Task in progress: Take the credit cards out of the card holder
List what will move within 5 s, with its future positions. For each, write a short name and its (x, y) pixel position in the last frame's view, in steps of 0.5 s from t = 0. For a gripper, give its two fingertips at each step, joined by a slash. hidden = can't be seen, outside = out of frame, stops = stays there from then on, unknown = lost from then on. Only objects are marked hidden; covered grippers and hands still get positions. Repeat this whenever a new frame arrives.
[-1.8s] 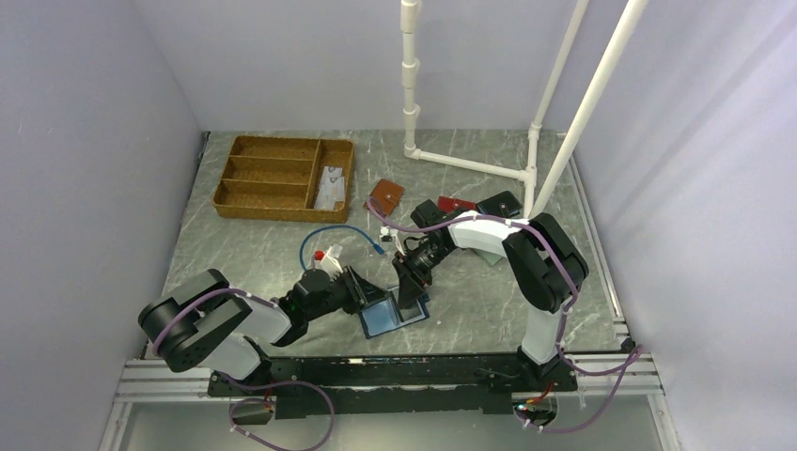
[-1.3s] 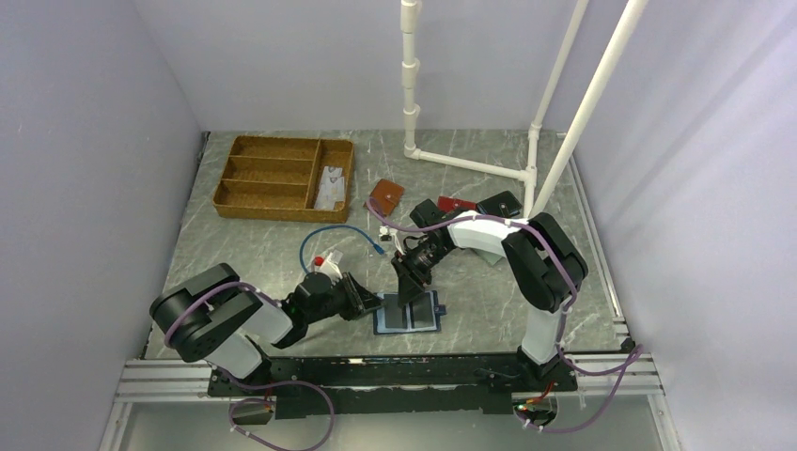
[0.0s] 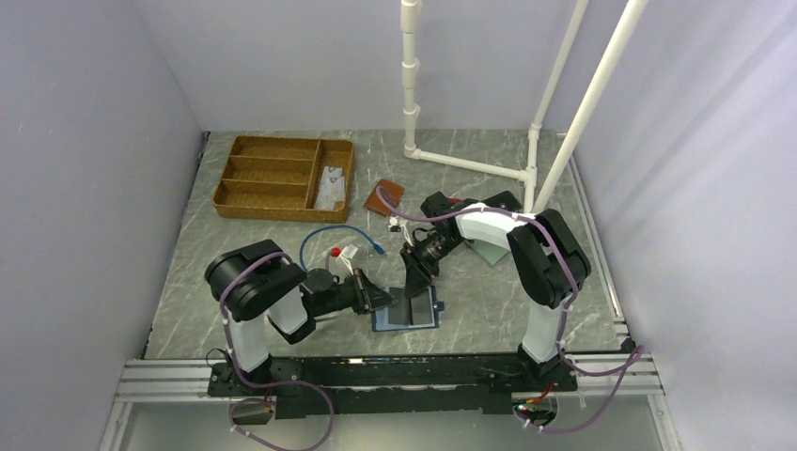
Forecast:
blue card holder: (406, 309) (402, 304) (401, 300) (401, 299) (400, 300) (401, 301) (398, 302) (391, 306) stops
black credit card: (398, 305) (397, 302) (397, 300) (395, 300) (394, 302) (396, 304) (399, 304) (408, 299) (412, 293) (412, 287) (411, 285)
black credit card: (421, 306) (418, 302) (419, 300) (418, 300) (417, 301) (418, 302) (416, 303) (406, 300) stops
robot's left gripper: (398, 300)/(398, 300) (397, 295)/(397, 295) (397, 293)/(397, 293) (394, 292)/(395, 292) (389, 293)/(389, 292) (386, 294)/(386, 294) (383, 295)/(383, 295) (379, 295)/(379, 295) (374, 293)/(376, 292) (362, 286)/(371, 285) (379, 289)/(390, 289)
robot's right gripper: (405, 296)/(407, 291) (406, 294)/(409, 289) (403, 293)/(404, 290) (403, 292)/(403, 292) (403, 294)/(403, 294) (404, 295)/(404, 295) (406, 297)/(406, 297) (413, 293)/(413, 293) (421, 287)/(421, 287) (421, 280)/(421, 280) (420, 280)/(420, 280)

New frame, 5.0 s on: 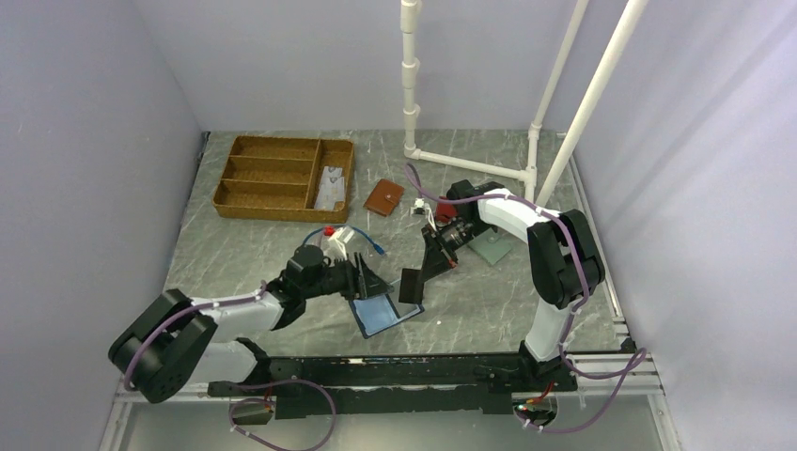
black credit card: (411, 285) (412, 288) (362, 245) (305, 195) hidden hidden (276, 154) (284, 150) (292, 149) (295, 154) (296, 157)
robot's left gripper: (382, 288)/(393, 288) (406, 287)/(406, 287) (392, 277)/(392, 277) (304, 200)/(304, 200) (277, 169)/(277, 169) (272, 143)/(272, 143) (268, 148)/(268, 148) (282, 139)/(282, 139) (286, 148)/(286, 148) (283, 151)/(284, 142) (274, 155)/(283, 134)
robot's right gripper: (420, 280)/(420, 280) (420, 280)/(420, 280) (421, 277)/(422, 268) (426, 267)/(430, 251) (426, 267)/(430, 251) (426, 267)/(430, 251) stops

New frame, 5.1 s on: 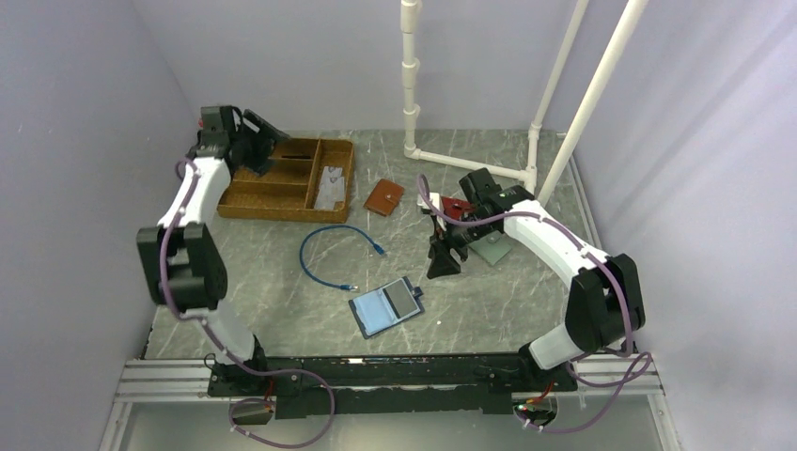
robot's left gripper: (278, 162)/(290, 139) (336, 248)/(358, 240) (352, 284)/(373, 279) (342, 257)/(369, 252) (333, 244)/(363, 243) (344, 245)/(371, 247) (353, 265)/(377, 262) (362, 276)/(382, 270) (365, 280)/(385, 273) (367, 283)/(388, 274) (362, 274)/(383, 266)
robot's right gripper: (428, 276)/(429, 257) (432, 288)/(431, 268) (432, 292)/(429, 272) (431, 291)/(428, 271) (431, 291)/(428, 271) (431, 290)/(428, 270) (431, 290)/(428, 270) (429, 289)/(427, 269) (427, 286)/(425, 267) (418, 289)/(418, 272) (412, 287)/(414, 278)

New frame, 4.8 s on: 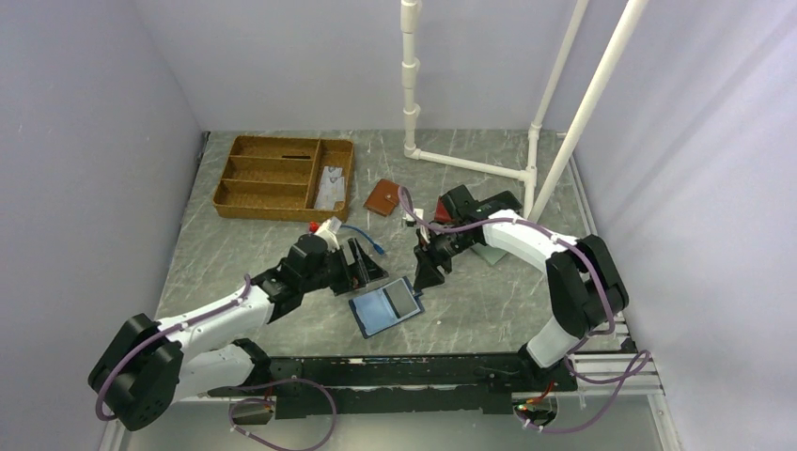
robot's left gripper: (366, 282)/(386, 273) (351, 248)/(375, 244) (352, 257)/(374, 255) (373, 288)/(383, 283) (380, 295)/(388, 290) (383, 297)/(390, 292) (386, 298)/(391, 294) (387, 296)/(387, 296) (386, 293)/(386, 293) (391, 293)/(391, 293) (397, 293)/(397, 293)
robot's right gripper: (414, 288)/(416, 275) (411, 287)/(413, 279) (407, 284)/(410, 279) (404, 282)/(409, 278) (403, 291)/(408, 287) (404, 292)/(408, 289) (404, 295)/(406, 295) (402, 297)/(404, 296) (404, 292)/(408, 282) (408, 298)/(409, 284) (407, 297)/(407, 291)

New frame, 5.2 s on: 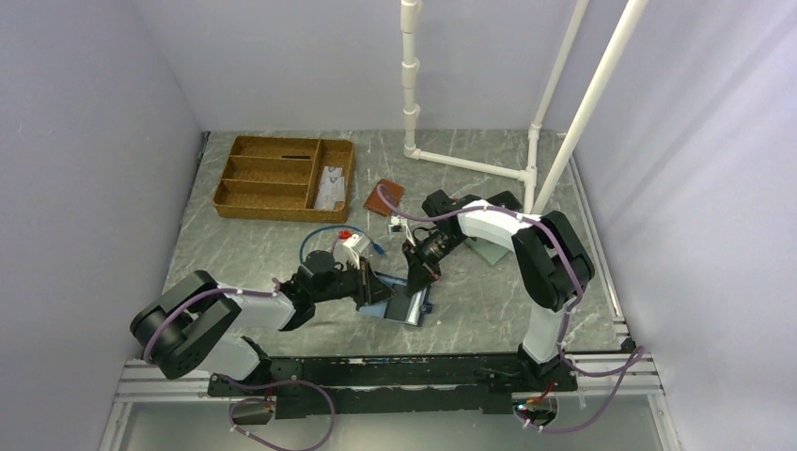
black credit card: (398, 304) (401, 306) (399, 307) (389, 300) (376, 291) (363, 282) (352, 256) (343, 228) (328, 193) (313, 170) (294, 155)
robot's left gripper: (396, 292)/(396, 292) (394, 292)/(396, 292) (396, 295)/(396, 295) (378, 290)/(378, 290) (362, 284)/(362, 284) (355, 269)/(355, 269) (343, 243)/(343, 243) (331, 217)/(331, 217) (317, 183)/(317, 183) (303, 161)/(303, 161) (277, 146)/(277, 146)
robot's right gripper: (406, 295)/(406, 295) (407, 297)/(407, 297) (409, 300)/(409, 299) (409, 297)/(409, 296) (412, 299)/(413, 292) (419, 291)/(419, 280) (428, 277)/(429, 264) (442, 264)/(445, 250) (448, 259)/(452, 245) stops

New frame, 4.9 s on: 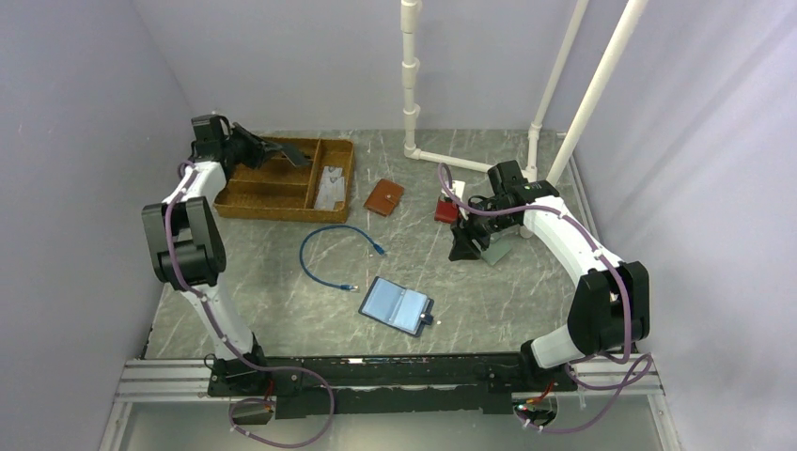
black credit card: (295, 156) (283, 145) (283, 146) (294, 153) stops
robot's left gripper: (281, 147)/(281, 147) (269, 142)/(269, 142) (270, 148)/(270, 140) (266, 149)/(267, 138) (241, 164)/(252, 140) (271, 217)/(278, 195) (348, 267)/(374, 271) (381, 297)/(408, 312) (389, 300)/(416, 314) (372, 278)/(405, 292) (335, 251)/(369, 253)
robot's right gripper: (450, 258)/(453, 244) (450, 258)/(453, 244) (450, 259)/(453, 245) (450, 260)/(453, 246) (453, 261)/(456, 245) (464, 288)/(466, 253) (467, 295)/(469, 257) (469, 284)/(474, 248) (468, 283)/(475, 248) (465, 264)/(478, 236) (470, 234)/(493, 216)

